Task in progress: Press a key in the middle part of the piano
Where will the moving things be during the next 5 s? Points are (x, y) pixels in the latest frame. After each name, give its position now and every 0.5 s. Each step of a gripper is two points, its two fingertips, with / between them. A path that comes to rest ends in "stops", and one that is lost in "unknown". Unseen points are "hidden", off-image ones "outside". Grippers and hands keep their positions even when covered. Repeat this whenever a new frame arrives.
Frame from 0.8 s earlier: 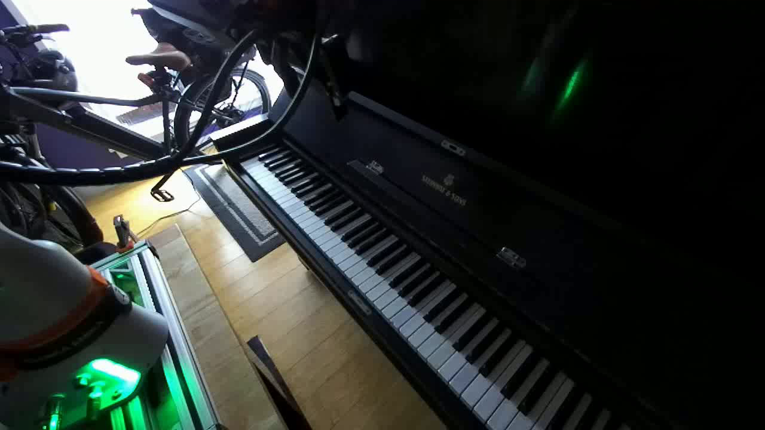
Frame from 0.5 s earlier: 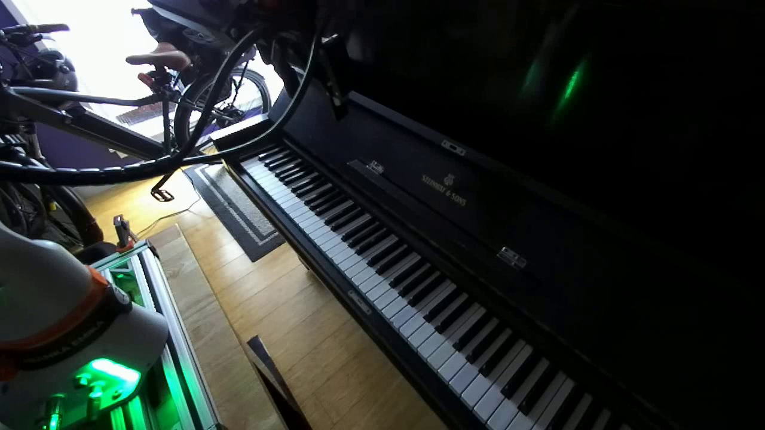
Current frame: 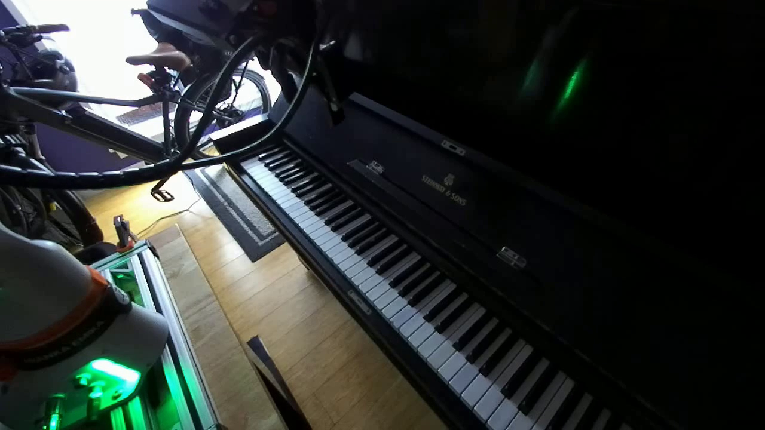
gripper: (337, 124)/(295, 104) (327, 185)/(291, 164) (331, 182)/(294, 161) (330, 214)/(298, 189) (344, 233)/(332, 222) (362, 244)/(361, 243) (370, 254)/(370, 253) (378, 254)/(378, 254) (380, 254)/(380, 253) (381, 255)/(380, 255) (386, 250)/(382, 246)

